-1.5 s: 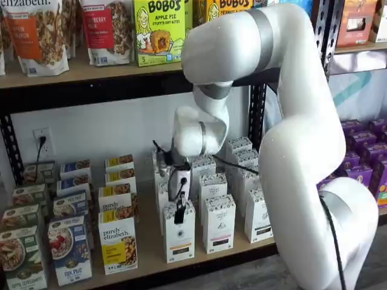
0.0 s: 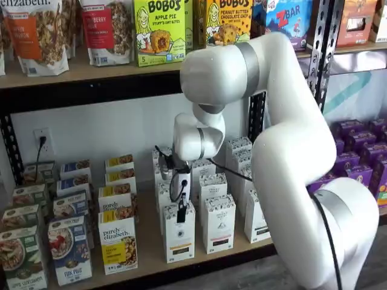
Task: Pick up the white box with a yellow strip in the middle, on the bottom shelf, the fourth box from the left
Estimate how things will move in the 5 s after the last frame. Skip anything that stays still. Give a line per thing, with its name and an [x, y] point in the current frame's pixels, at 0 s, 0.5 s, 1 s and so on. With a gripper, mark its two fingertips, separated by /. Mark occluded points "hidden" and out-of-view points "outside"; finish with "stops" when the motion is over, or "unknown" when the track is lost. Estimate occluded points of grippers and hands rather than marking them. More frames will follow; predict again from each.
white box with yellow strip: [180, 232] [180, 232] [180, 232] [180, 232] [180, 232] [180, 232] [180, 232] [180, 232] [181, 234] [183, 237] [187, 243]
gripper: [181, 219]/[175, 201] [180, 219]/[175, 202] [180, 222]/[175, 204] [180, 225]/[175, 207] [181, 225]/[176, 209] [181, 226]/[176, 211] [181, 225]/[177, 211] [180, 224]/[176, 213] [181, 225]/[178, 214] [184, 227]/[181, 216] [188, 234]/[185, 222]

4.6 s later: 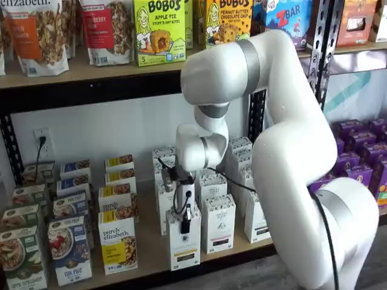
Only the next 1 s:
white box with yellow strip: [184, 238] [188, 244] [194, 248]
gripper: [185, 228]/[181, 217] [189, 235]/[185, 223] [197, 239]/[192, 225]

